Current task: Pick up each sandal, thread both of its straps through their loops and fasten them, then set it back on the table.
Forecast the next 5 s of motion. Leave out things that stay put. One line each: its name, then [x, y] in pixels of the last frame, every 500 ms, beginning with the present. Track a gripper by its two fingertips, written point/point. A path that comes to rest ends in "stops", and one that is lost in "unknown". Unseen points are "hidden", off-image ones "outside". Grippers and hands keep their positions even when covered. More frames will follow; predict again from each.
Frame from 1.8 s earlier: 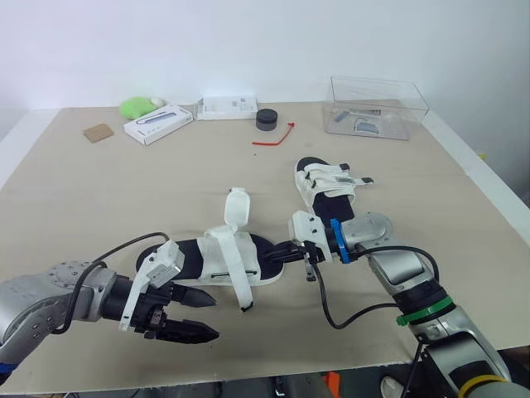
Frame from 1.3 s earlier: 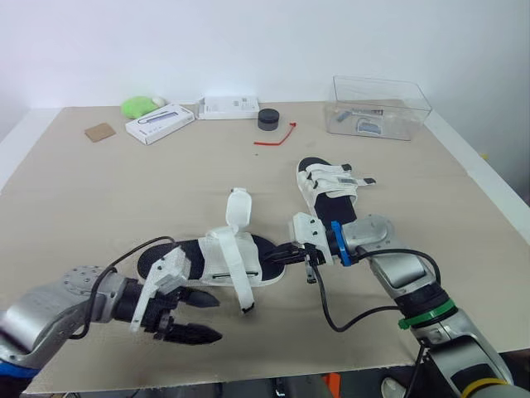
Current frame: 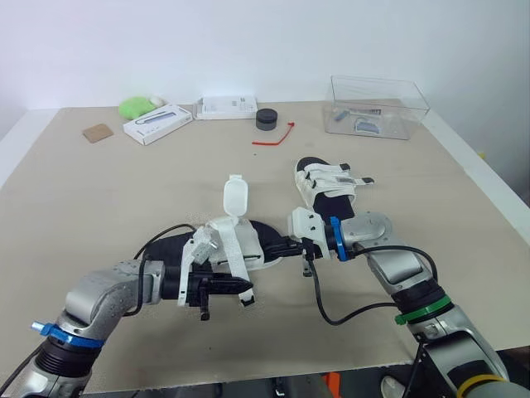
left gripper: [251, 284]/[253, 285] [237, 246]/[239, 245] [233, 234]/[236, 233] [231, 237]/[234, 236] [232, 239]/[235, 238] [231, 240]/[233, 240] [230, 240]/[232, 240] [232, 238]/[235, 237] [235, 235]/[238, 235] [238, 246]/[241, 245] [235, 263]/[242, 266]

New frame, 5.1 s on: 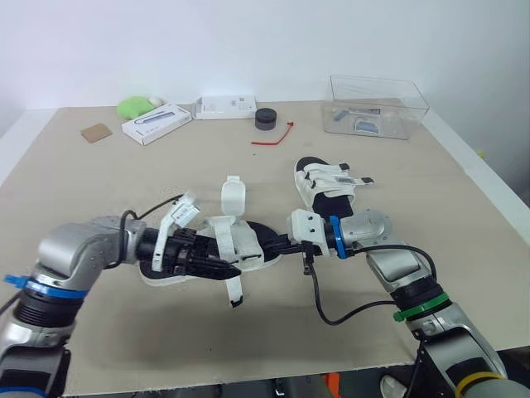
left gripper: [234, 267]/[242, 272] [217, 284]/[220, 311] [222, 293]/[232, 322] [239, 285]/[252, 302] [243, 321]/[246, 322] [234, 332]/[235, 342] [229, 295]/[217, 337] [256, 280]/[241, 317] [258, 294]/[254, 299] [249, 255]/[247, 257] [229, 226]/[227, 228]

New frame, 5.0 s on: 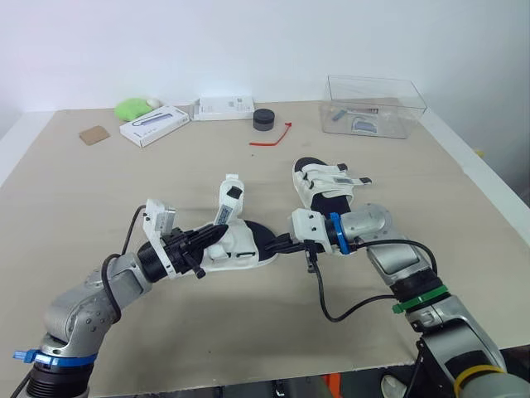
left gripper: [229, 226]/[227, 228] [229, 214]/[228, 217] [219, 207]/[231, 214] [224, 213]/[231, 218] [229, 219]/[232, 222] [235, 224]/[233, 226] [240, 228]/[238, 230] [245, 232]/[243, 234] [244, 231]/[243, 232] [244, 229]/[242, 231] [237, 218]/[235, 219]

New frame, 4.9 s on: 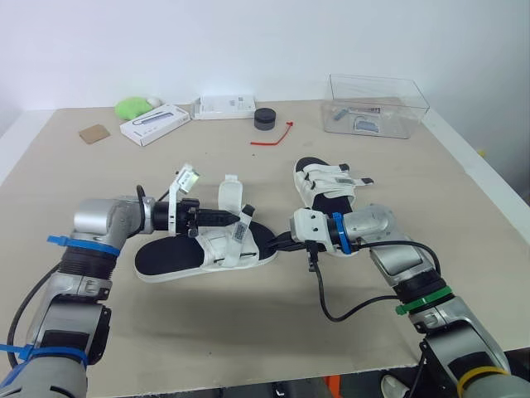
left gripper: [240, 218]/[238, 220] [224, 215]/[222, 218] [213, 216]/[211, 218] [210, 216]/[208, 218] [207, 223]/[205, 226] [202, 224]/[201, 226] [210, 213]/[213, 217] [211, 207]/[213, 210] [210, 202]/[208, 204] [224, 192]/[221, 195] [243, 172]/[231, 190]

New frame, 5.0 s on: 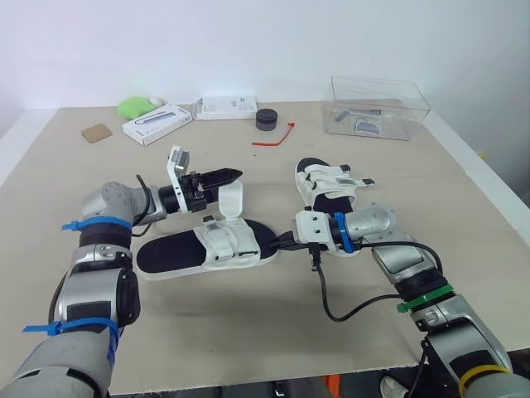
white and black strap sandal: [209, 249] [209, 249] [210, 249] [210, 249] [211, 249] [209, 248] [208, 248] [209, 243] [212, 238] [209, 252] [211, 256]
left gripper: [243, 172]/[231, 190] [248, 157]/[237, 175] [251, 179]/[241, 197] [254, 201]/[245, 220] [252, 226]/[244, 247] [229, 265]/[224, 295] [234, 282]/[241, 315] [251, 269]/[263, 289] [254, 276]/[258, 280] [252, 230]/[254, 230] [258, 225]/[260, 225]

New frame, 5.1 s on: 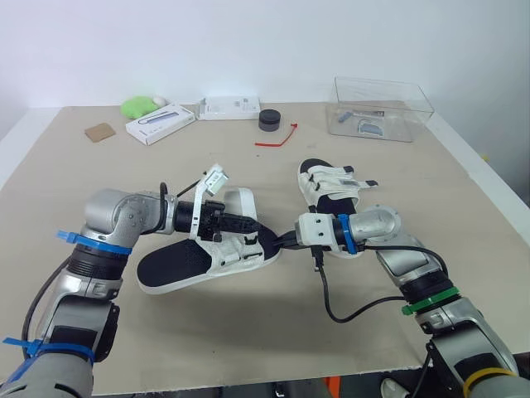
left gripper: [259, 227]/[262, 226] [260, 236]/[262, 235] [260, 245]/[262, 244] [262, 253]/[264, 253] [259, 249]/[264, 253] [254, 235]/[258, 236] [257, 239]/[260, 239] [259, 255]/[263, 261] [247, 231]/[260, 259] [245, 220]/[258, 242] [253, 245]/[258, 249]

